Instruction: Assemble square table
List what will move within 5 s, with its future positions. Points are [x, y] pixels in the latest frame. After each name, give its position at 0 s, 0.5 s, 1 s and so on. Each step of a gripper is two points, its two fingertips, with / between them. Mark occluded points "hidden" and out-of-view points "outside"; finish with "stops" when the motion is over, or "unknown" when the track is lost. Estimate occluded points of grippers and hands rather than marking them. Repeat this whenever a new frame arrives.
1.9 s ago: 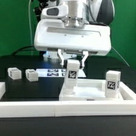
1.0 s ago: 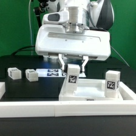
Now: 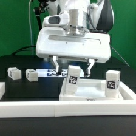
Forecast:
white tagged table leg: [73, 80] [73, 80] [73, 80] [73, 80] [73, 80] [72, 80] [72, 80] [73, 80] [77, 80] stops
white square tabletop: [91, 90] [91, 90] [91, 90] [91, 90] [91, 90] [91, 90] [92, 90] [93, 90] [95, 89] [95, 89] [96, 89]
white tagged table leg: [113, 84] [113, 84] [113, 84] [113, 84] [113, 84] [113, 84] [114, 84] [115, 83] [118, 82] [118, 82] [119, 82]
gripper: [61, 74]/[84, 76] [58, 69]/[83, 70] [59, 64]/[84, 66] [61, 72]/[85, 72] [60, 74]/[85, 73] [63, 74]/[79, 73] [65, 74]/[76, 73] [67, 74]/[78, 74] [72, 74]/[81, 75] [74, 74]/[80, 75] [72, 73]/[84, 76]

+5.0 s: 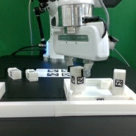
gripper: [72, 73]/[84, 76] [67, 73]/[90, 74] [67, 74]/[92, 73] [67, 75]/[90, 72] [73, 74]/[84, 73] [72, 74]/[84, 74] [73, 74]/[81, 75] [75, 74]/[80, 76] [75, 74]/[78, 76] [70, 73]/[86, 75] [69, 74]/[91, 75]

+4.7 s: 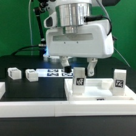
gripper: [69, 73]/[87, 75] [72, 75]/[96, 76] [67, 75]/[92, 74] [71, 75]/[86, 75] [73, 75]/[84, 75] [72, 75]/[82, 76] [74, 74]/[81, 76] [75, 74]/[79, 76] [71, 74]/[87, 77] [67, 75]/[90, 76] [68, 75]/[92, 75]

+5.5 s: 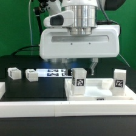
gripper: [70, 76]/[88, 75] [72, 75]/[84, 75] [74, 75]/[83, 76] [77, 75]/[82, 77] [78, 75]/[81, 77] [73, 74]/[88, 78] [69, 75]/[92, 77] [67, 77]/[91, 76] [67, 77]/[88, 76] [72, 76]/[83, 76] [73, 76]/[84, 77]

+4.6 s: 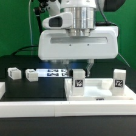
gripper: [72, 76]/[83, 76] [74, 76]/[84, 77] [75, 76]/[82, 78] [77, 76]/[80, 78] [77, 75]/[82, 79] [70, 76]/[89, 78] [68, 77]/[93, 77] [67, 78]/[92, 77] [72, 78]/[86, 77] [73, 78]/[84, 78] [73, 77]/[83, 79]

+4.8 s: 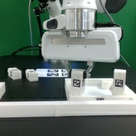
white tagged table leg: [78, 83] [78, 83] [79, 82] [78, 82] [78, 82] [78, 82] [78, 82] [77, 82] [77, 82] [74, 83] [71, 83]
white square tabletop: [97, 89] [97, 89] [96, 89] [96, 89] [96, 89] [96, 89] [96, 89] [95, 89] [95, 89] [94, 90] [91, 90]
white tagged table leg: [119, 82] [119, 82] [119, 82] [119, 82] [119, 82] [119, 82] [119, 82] [118, 82] [118, 82] [116, 83] [113, 84]
gripper: [73, 77]/[84, 78] [75, 77]/[82, 79] [78, 77]/[82, 79] [76, 76]/[84, 80] [72, 77]/[93, 80] [69, 78]/[93, 79] [66, 78]/[91, 77] [70, 78]/[83, 78] [71, 78]/[82, 78] [69, 77]/[79, 78] [62, 77]/[78, 79]

